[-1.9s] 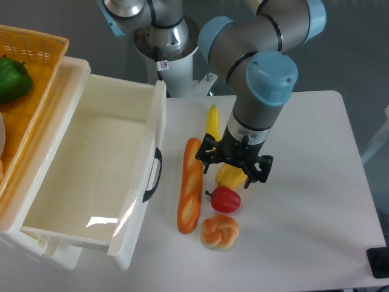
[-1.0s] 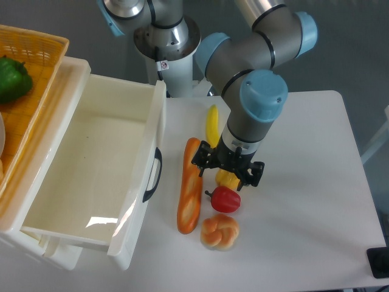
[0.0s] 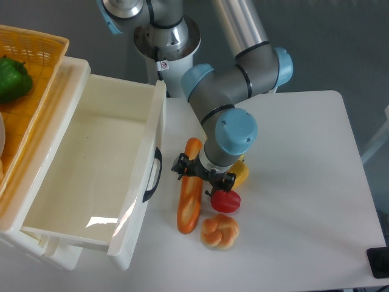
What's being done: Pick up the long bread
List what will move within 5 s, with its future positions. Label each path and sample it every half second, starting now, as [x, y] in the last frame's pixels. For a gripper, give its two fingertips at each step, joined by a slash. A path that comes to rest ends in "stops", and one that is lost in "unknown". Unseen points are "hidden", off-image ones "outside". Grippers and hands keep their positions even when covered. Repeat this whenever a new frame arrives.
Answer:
long baguette bread: [190, 186] [190, 186] [190, 186] [190, 186] [190, 186] [190, 186] [190, 186] [190, 186] [190, 186] [192, 187] [198, 189]
red bell pepper: [226, 200] [226, 200] [226, 200] [228, 200] [229, 200] [230, 200] [251, 199] [322, 193] hidden hidden hidden
gripper: [214, 190]/[184, 178] [207, 190]/[178, 177] [208, 195]/[179, 183] [209, 197]/[180, 185] [206, 199]/[178, 187] [207, 199]/[178, 187] [207, 203]/[178, 192] [208, 203]/[179, 192] [209, 204]/[181, 193] [204, 203]/[184, 196] [200, 202]/[200, 202]

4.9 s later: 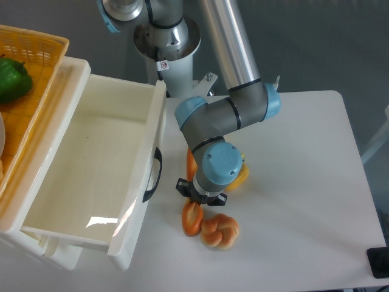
long baguette bread: [194, 189] [213, 186] [228, 170] [231, 169] [235, 167] [247, 163] [223, 155] [200, 146] [179, 137] [165, 124] [149, 118]
yellow banana: [218, 136] [225, 133] [230, 130] stops
yellow bell pepper: [234, 175] [243, 173] [246, 172] stops
gripper: [196, 201]/[196, 201] [215, 200]/[215, 200] [231, 181]/[231, 181] [234, 180]/[234, 180] [239, 178]/[239, 178] [251, 171]/[251, 171] [255, 159]/[255, 159] [216, 149]/[216, 149] [177, 139]/[177, 139] [161, 117]/[161, 117] [156, 115]/[156, 115]

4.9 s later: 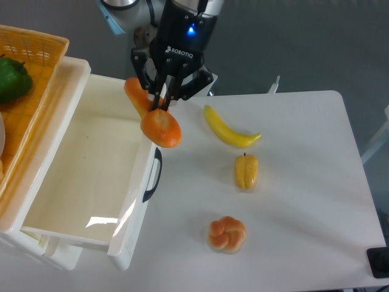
long baguette bread: [154, 114] [131, 132] [108, 149] [101, 191] [106, 201] stops
gripper: [157, 113]/[157, 113] [136, 132]/[136, 132] [115, 150]/[111, 149] [122, 157]/[83, 143] [137, 155]/[91, 141] [194, 155]/[146, 148] [160, 195]/[110, 188] [169, 213]/[116, 212] [149, 235]/[97, 234] [132, 246]/[80, 243] [109, 248]/[56, 243]

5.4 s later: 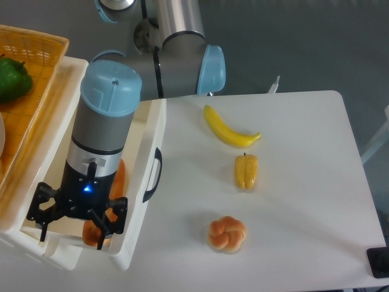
long baguette bread: [105, 201] [103, 197] [103, 195] [103, 195] [103, 195] [103, 194] [105, 193] stops
red bell pepper: hidden hidden hidden hidden hidden hidden hidden hidden hidden [188, 234] [200, 199]
gripper: [99, 247]/[46, 240] [94, 245]/[41, 238] [93, 232]/[41, 224] [92, 232]/[40, 223] [93, 235]/[40, 225] [92, 241]/[39, 232] [93, 236]/[42, 228] [94, 230]/[44, 221] [109, 212]/[58, 202] [153, 192]/[104, 185] [194, 168]/[149, 159]

